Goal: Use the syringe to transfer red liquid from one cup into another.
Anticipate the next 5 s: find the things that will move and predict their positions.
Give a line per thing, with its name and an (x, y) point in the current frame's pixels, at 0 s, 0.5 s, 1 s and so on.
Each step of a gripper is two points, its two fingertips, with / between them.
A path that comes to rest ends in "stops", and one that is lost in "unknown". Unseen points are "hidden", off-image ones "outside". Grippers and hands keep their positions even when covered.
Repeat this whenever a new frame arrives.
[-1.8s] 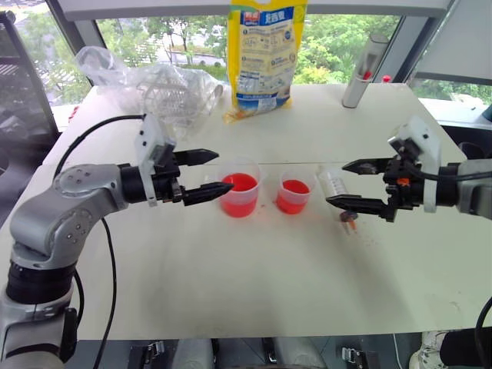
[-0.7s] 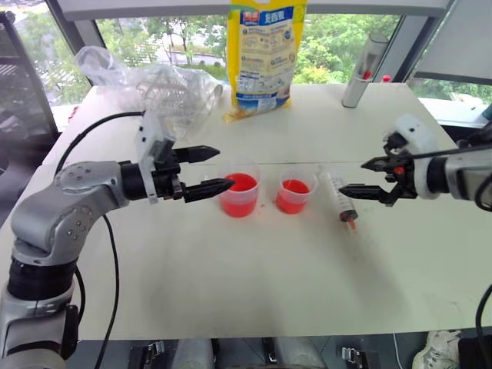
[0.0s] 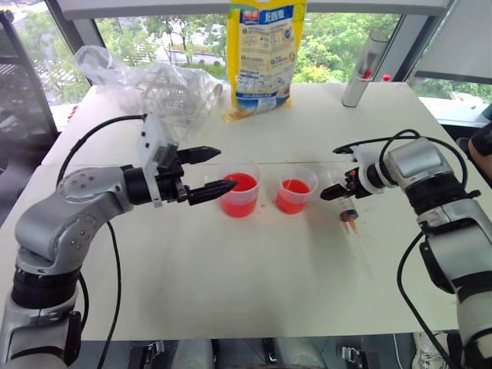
clear plastic syringe: (337, 194) (337, 189) (286, 98) (255, 101) (236, 148) (234, 153) (233, 155) (232, 155) (233, 151) (234, 148) (236, 138)
left gripper: (221, 151)/(238, 182) (220, 147)/(237, 177) (209, 107)/(226, 140) (204, 92)/(222, 126) (203, 92)/(221, 126) (219, 100)/(233, 129) (228, 107)/(237, 126) (232, 114)/(237, 122) (233, 111)/(237, 116) (233, 105)/(237, 111) (220, 91)/(229, 102)
right gripper: (321, 196)/(346, 183) (322, 189)/(339, 178) (269, 106)/(293, 89) (239, 108)/(264, 93) (222, 151)/(244, 142) (220, 156)/(242, 146) (219, 159)/(241, 147) (219, 159)/(241, 147) (222, 158)/(243, 145) (223, 159)/(244, 146) (224, 151)/(246, 139)

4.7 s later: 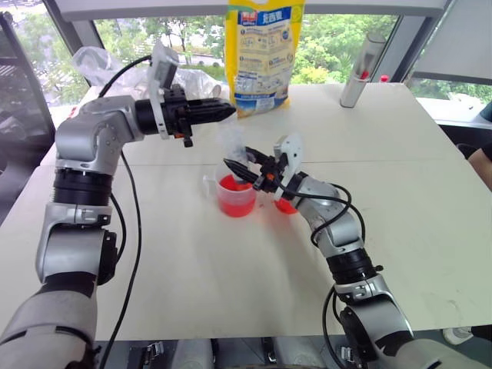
clear plastic syringe: (234, 147) (237, 134) (240, 120) (259, 92) (287, 113) (310, 130) (306, 132) (303, 134) (302, 134) (302, 135) (306, 132)
left gripper: (232, 104)/(237, 109) (214, 85)/(225, 99) (196, 67)/(213, 88) (196, 59)/(216, 86) (256, 48)/(273, 75) (307, 45)/(321, 70) (313, 59)/(323, 75) (319, 73)/(324, 80) (319, 79)/(323, 84) (318, 85)/(322, 90) (314, 90)/(321, 99)
right gripper: (224, 159)/(244, 147) (225, 147)/(247, 134) (226, 134)/(249, 122) (244, 110)/(268, 99) (271, 126)/(295, 117) (292, 138)/(316, 132) (289, 141)/(313, 134) (287, 143)/(310, 136) (285, 141)/(309, 134) (284, 140)/(309, 132) (289, 137)/(313, 129)

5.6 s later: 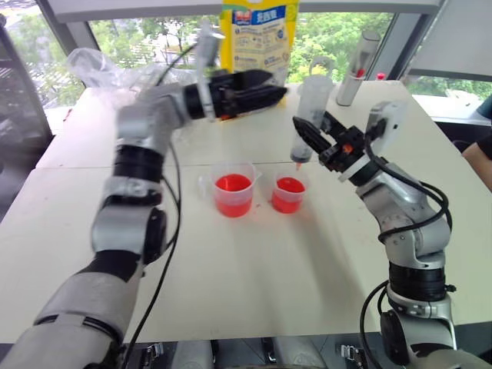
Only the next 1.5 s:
clear plastic syringe: (311, 112) (340, 95) (346, 173) (345, 194)
left gripper: (273, 75)/(288, 90) (228, 121)/(241, 144) (223, 145)/(236, 175) (221, 160)/(234, 192)
right gripper: (293, 117)/(320, 109) (322, 97)/(346, 90) (332, 173)/(351, 162) (330, 192)/(348, 181)

